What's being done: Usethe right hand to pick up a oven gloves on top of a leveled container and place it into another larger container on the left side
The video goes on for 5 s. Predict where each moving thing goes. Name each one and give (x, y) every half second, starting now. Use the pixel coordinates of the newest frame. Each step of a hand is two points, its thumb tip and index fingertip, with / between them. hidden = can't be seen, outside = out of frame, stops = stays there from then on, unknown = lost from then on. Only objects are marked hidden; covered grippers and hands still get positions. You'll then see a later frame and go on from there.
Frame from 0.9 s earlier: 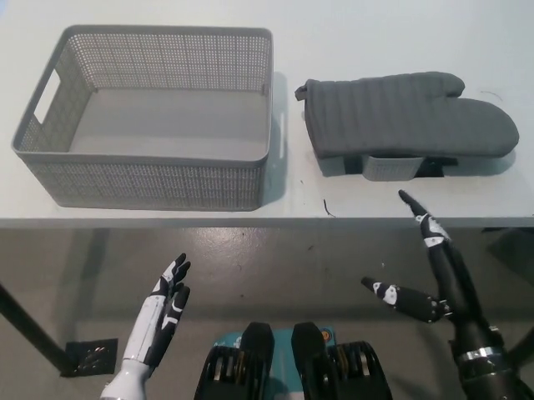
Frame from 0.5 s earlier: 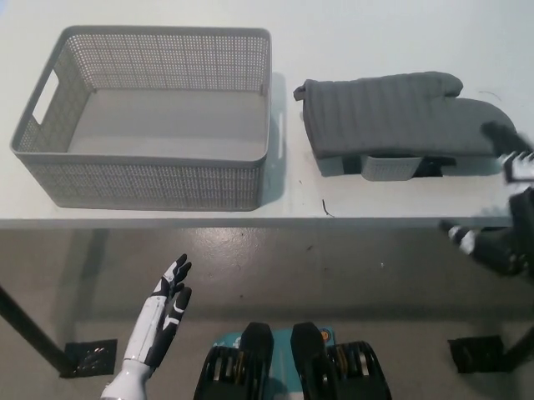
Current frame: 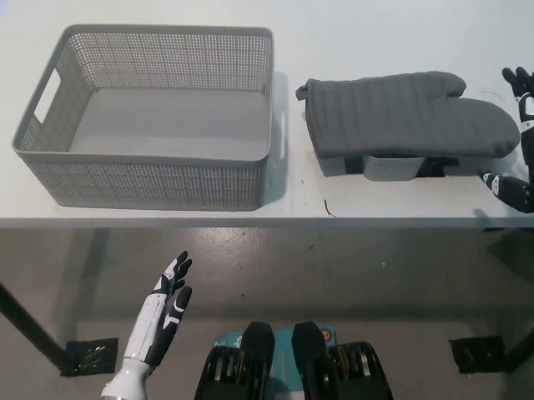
dark grey oven glove: (405, 117) (405, 117) (405, 117) (405, 117) (405, 117) (400, 108) (423, 51) (456, 11) (310, 5) (182, 29) (172, 96)
right robot hand: (479, 173)/(504, 69) (461, 180)/(476, 83) (442, 170)/(456, 74) (436, 167)/(456, 76) (438, 162)/(455, 80) (446, 157)/(446, 132) (443, 94)/(453, 60) (466, 16)/(471, 9) (338, 0)/(342, 0) (208, 7)/(215, 0) (197, 61)/(199, 0)

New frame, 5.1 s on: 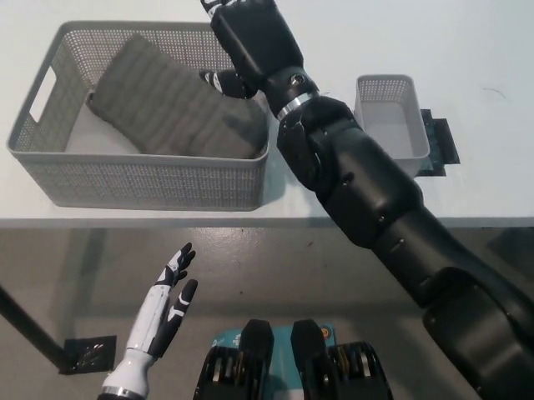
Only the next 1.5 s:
dark grey oven glove: (175, 111) (161, 126) stops
right robot hand: (200, 74)/(201, 0) (306, 19)/(349, 0) (440, 94)/(504, 50) (399, 236)/(477, 126)

